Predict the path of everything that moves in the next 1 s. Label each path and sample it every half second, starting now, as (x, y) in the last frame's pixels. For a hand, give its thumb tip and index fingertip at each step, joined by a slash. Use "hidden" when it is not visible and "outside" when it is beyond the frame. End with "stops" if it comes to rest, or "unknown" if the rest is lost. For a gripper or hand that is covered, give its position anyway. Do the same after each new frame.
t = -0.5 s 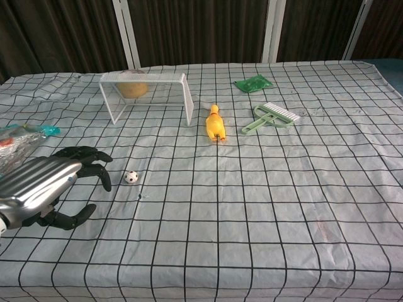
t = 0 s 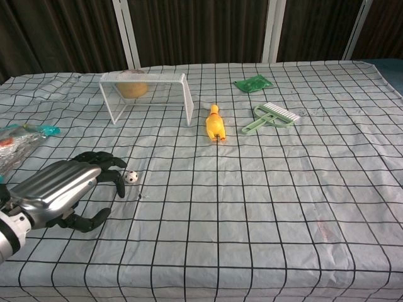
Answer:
small black-and-white soccer ball: (131, 177) (135, 170) (169, 108)
silver and black robot hand: (108, 210)/(122, 196) (114, 193)/(130, 172) (82, 118)/(96, 56)

